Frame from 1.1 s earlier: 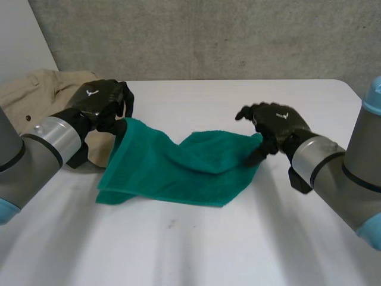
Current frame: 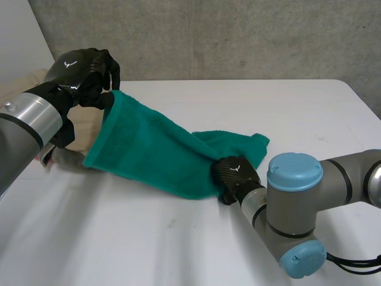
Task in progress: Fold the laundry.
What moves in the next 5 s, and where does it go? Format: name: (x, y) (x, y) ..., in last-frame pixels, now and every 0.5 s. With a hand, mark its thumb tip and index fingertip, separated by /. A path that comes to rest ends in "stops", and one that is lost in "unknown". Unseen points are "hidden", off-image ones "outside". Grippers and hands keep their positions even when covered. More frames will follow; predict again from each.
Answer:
green towel: (171, 149) (208, 145) (232, 186) (235, 186) (238, 182) (240, 176) (266, 154) (304, 116) (296, 98) (259, 107) (235, 115)
left robot hand: (111, 99)/(116, 89) (117, 125)/(121, 113) (128, 166)/(131, 147) (148, 212)/(172, 161) (156, 197)/(170, 169) (142, 154)/(150, 141) (133, 101)/(140, 77) (162, 92)/(168, 51) (212, 161)/(220, 133) (163, 117)/(170, 102) (140, 91)/(146, 78)
right robot hand: (223, 198)/(215, 181) (305, 100)/(299, 90) (250, 147)/(232, 126) (321, 184)/(308, 130) (330, 199)/(322, 163) (335, 150)/(328, 136) (337, 89)/(328, 74) (341, 49)/(331, 30) outside (380, 43)/(376, 25) (352, 69)/(346, 55)

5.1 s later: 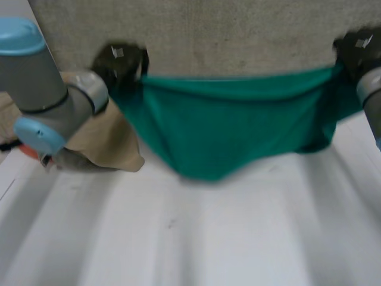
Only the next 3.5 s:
green towel: (231, 116) (233, 73) (234, 138) (241, 156) (250, 176) (249, 133) (245, 66) (247, 159)
left robot hand: (138, 88)/(144, 75) (130, 82)/(136, 67) (137, 157)/(142, 145) (133, 184)/(144, 171) (140, 174)/(153, 157) (143, 111)/(152, 98) (121, 60)/(128, 45) (138, 202)/(150, 188)
right robot hand: (345, 76)/(339, 63) (335, 82)/(327, 64) (330, 165)/(329, 150) (360, 173)/(352, 158) (361, 162)/(347, 146) (344, 127)/(336, 113) outside outside

